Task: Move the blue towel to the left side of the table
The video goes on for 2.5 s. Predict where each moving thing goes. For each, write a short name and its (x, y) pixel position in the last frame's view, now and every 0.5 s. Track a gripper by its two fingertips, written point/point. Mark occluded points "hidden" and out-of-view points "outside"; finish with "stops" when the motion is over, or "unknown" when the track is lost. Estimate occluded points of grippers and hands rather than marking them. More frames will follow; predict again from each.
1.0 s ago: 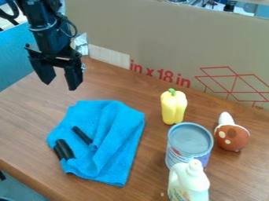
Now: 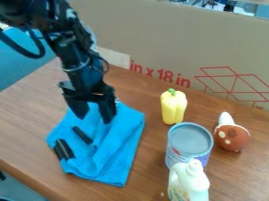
blue towel: (98, 140) (96, 135) (79, 118) (22, 108) (12, 109) (13, 109)
robot gripper: (82, 118)/(106, 123) (84, 120)/(106, 126) (71, 107)/(91, 115) (12, 97)/(30, 106) (3, 91)/(18, 98) (10, 79)/(27, 84)

